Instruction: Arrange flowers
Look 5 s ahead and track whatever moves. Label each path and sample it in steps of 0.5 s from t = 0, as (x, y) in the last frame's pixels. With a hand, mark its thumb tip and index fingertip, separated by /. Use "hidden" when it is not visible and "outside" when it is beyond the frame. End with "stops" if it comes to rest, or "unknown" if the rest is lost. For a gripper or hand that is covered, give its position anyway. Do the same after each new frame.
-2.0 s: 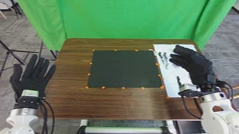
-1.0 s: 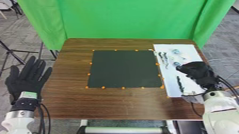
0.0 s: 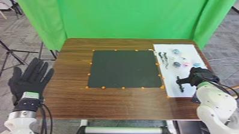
dark green leafy stem: (180, 84) hidden hidden hidden hidden hidden hidden hidden hidden (104, 80) (103, 80)
left: (17, 68)/(36, 58) (16, 68)/(36, 58) (16, 67)/(36, 58) (17, 68)/(36, 58) (18, 68)/(37, 59) (20, 68)/(39, 59) (24, 67)/(43, 59) (29, 66)/(47, 59) (28, 67)/(45, 60) stops
right: (177, 82)/(192, 70) (178, 82)/(187, 73) (179, 83)/(182, 76) (164, 77)/(166, 71) (145, 70)/(147, 64) (122, 66)/(124, 61) (110, 75)/(112, 69) (104, 80)/(105, 74) (103, 81)/(104, 75) (103, 80)/(106, 73) (117, 68)/(125, 59)

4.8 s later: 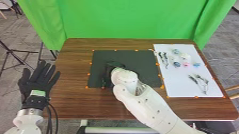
branched green sprig: (199, 83) (199, 83) (199, 83) (199, 83) (199, 83) (191, 81) (159, 63) (125, 63) (122, 74) (119, 77) (118, 78)
left: (26, 69)/(43, 62) (28, 66)/(46, 58) (25, 67)/(42, 59) (25, 69)/(43, 61) (26, 70)/(44, 62) (27, 71)/(45, 63) (29, 72)/(46, 64) (35, 70)/(51, 63) (39, 69)/(55, 63) stops
right: (103, 78)/(108, 70) (136, 53)/(152, 43) (201, 67)/(217, 58) (199, 79)/(212, 71) (199, 88)/(207, 83) (195, 85)/(198, 82) (165, 66)/(169, 64) (130, 65)/(133, 61) (125, 76)/(127, 72) (122, 80)/(124, 76) (123, 80)/(125, 73)

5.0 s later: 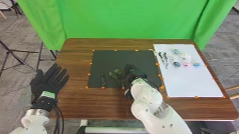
two-pronged green stem: (164, 60) (164, 60) hidden hidden (164, 60) (162, 62) (152, 67) (142, 73) (143, 77) (143, 78) (143, 79)
right: (123, 80)/(125, 73) (133, 63)/(144, 55) (146, 61)/(154, 54) (157, 60)/(162, 54) (160, 62)/(163, 58) (158, 65)/(161, 61) (150, 72)/(152, 68) (141, 79)/(143, 75) (143, 81)/(146, 76) (143, 81)/(150, 73) (163, 67)/(171, 58)

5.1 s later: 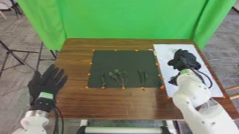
dark blue flower: hidden (177, 64) hidden hidden (131, 51) (105, 67) (98, 74) (98, 77) (99, 79) stops
left: (37, 72)/(53, 65) (40, 63)/(56, 56) (40, 63)/(57, 56) (38, 64)/(55, 57) (35, 67)/(52, 60) (43, 65)/(59, 59) (47, 63)/(63, 57) (48, 63)/(63, 57) (47, 64)/(61, 58) (42, 65)/(58, 59) (37, 66)/(52, 59)
right: (168, 63)/(176, 54) (173, 68)/(179, 60) (171, 67)/(175, 62) (173, 68)/(177, 63) (131, 52)/(133, 46) (105, 69)/(103, 62) (99, 75)/(96, 69) (99, 78)/(95, 72) (100, 79)/(94, 70) (111, 63)/(114, 50) (147, 65)/(151, 55)

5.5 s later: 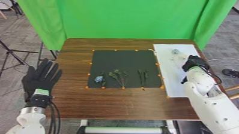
pink flower: hidden (186, 64) (181, 67) (155, 67) (129, 66) (103, 66) (102, 68) (101, 70) stops
left: (31, 67)/(46, 59) (31, 67)/(46, 60) (31, 68)/(47, 60) (36, 66)/(51, 59) (40, 64)/(55, 58) (44, 62)/(59, 56) (44, 63)/(58, 57) (44, 63)/(58, 58) (37, 66)/(52, 59) (33, 70)/(50, 63) (32, 71)/(49, 63)
right: (183, 68)/(188, 60) (184, 67)/(187, 63) (181, 67)/(184, 63) (156, 67)/(157, 62) (130, 67)/(131, 62) (105, 67)/(105, 61) (105, 68)/(105, 60) (105, 69)/(105, 59) (144, 53)/(148, 43) (185, 60)/(193, 51) (189, 64)/(195, 57)

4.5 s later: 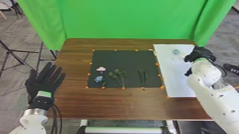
light blue flower: hidden hidden hidden hidden hidden (124, 60) (114, 68) (112, 71) stops
left: (33, 70)/(50, 63) (32, 71)/(49, 63) (32, 72)/(49, 64) (33, 72)/(49, 64) (35, 71)/(51, 64) (37, 70)/(53, 63) (42, 68)/(58, 63) (42, 68)/(57, 62) (39, 69)/(55, 62) (37, 69)/(53, 63) (34, 70)/(51, 63)
right: (185, 60)/(193, 51) (189, 64)/(195, 57) (191, 66)/(195, 60) (189, 65)/(193, 60) (164, 63)/(166, 57) (124, 60)/(124, 54) (113, 68)/(112, 63) (112, 70)/(111, 64) (128, 65)/(130, 58) (144, 59)/(148, 51) (159, 54)/(166, 45)

